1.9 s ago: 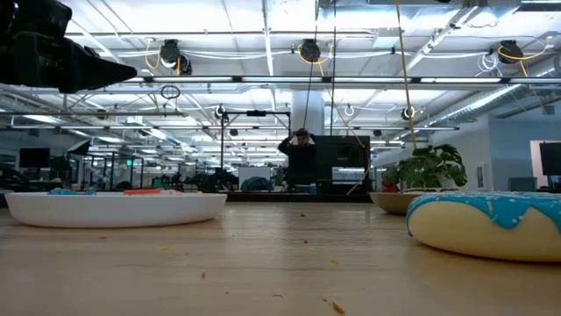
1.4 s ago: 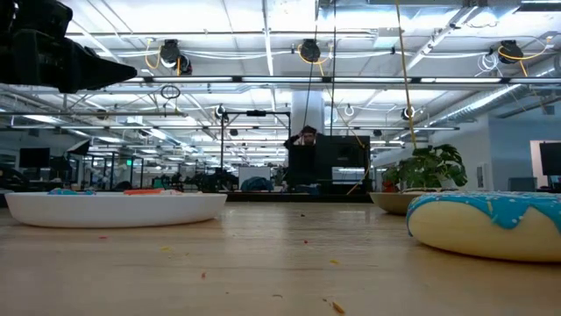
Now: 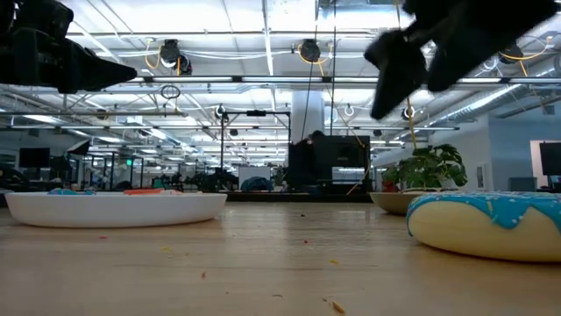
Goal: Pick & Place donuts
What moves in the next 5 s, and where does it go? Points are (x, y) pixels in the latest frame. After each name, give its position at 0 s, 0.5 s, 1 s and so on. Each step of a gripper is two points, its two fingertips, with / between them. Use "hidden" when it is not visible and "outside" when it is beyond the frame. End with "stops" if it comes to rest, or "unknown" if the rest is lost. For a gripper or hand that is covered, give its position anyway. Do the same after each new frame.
blue frosted donut: (510, 226) (510, 226) (510, 226) (507, 200) (461, 68) (437, 36) (445, 59) (411, 125) (422, 176) (424, 184) (434, 186)
robot's right gripper: (418, 97)/(379, 109) (454, 203)/(402, 191) (460, 211)/(409, 197) (458, 219)/(436, 214) (421, 74)/(416, 75) (421, 54)/(419, 56) (433, 70)/(431, 71) (407, 133)/(406, 133) (407, 162)/(407, 162) (410, 171)/(409, 171) (420, 173)/(417, 174)

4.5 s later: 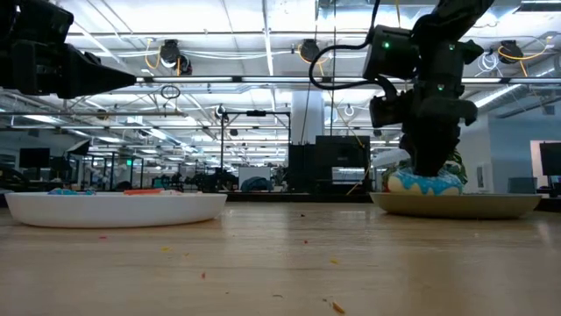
robot's right gripper: (410, 171)/(409, 171) (420, 173)/(417, 174) (420, 172)/(414, 171) (403, 133)/(397, 135) (449, 62)/(431, 75) (548, 74)/(544, 75) (520, 84)/(519, 84) (506, 97)/(502, 98) outside/(540, 97) outside/(524, 155) outside/(546, 196)

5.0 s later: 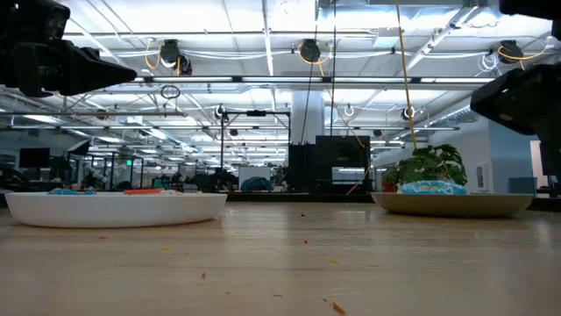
pink frosted donut: hidden hidden (559, 120) (518, 96) (496, 125) (497, 157) (492, 159) (491, 164) (498, 183) stops
robot's right gripper: outside/(546, 196) outside/(559, 260) outside (480, 75)/(479, 75) (487, 127)/(487, 127) (478, 146)/(478, 146) (476, 146)/(476, 146) (473, 146)/(473, 146) (475, 169)/(475, 168) (475, 173)/(475, 171) (474, 171)/(474, 166)

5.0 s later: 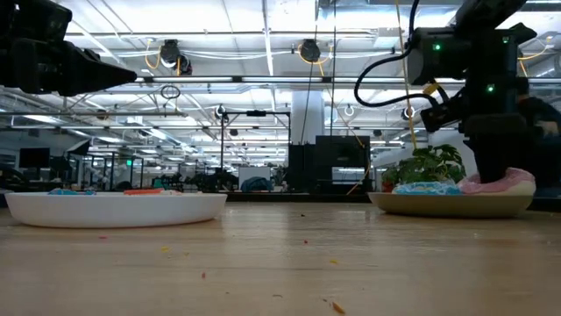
robot's left gripper: (139, 75)/(137, 75) (139, 75)/(137, 75) (141, 72)/(140, 73) (141, 73)/(141, 73) (141, 82)/(141, 82) (142, 94)/(142, 94) (144, 98)/(144, 98) (130, 54)/(130, 54) (133, 71)/(133, 71) stops
robot's right gripper: (474, 171)/(474, 166) (468, 154)/(466, 151) (427, 60)/(428, 64) (409, 26)/(409, 27) (437, 37)/(437, 37) (447, 38)/(447, 38) (442, 61)/(442, 61) (442, 61)/(442, 61) (441, 72)/(441, 72) stops

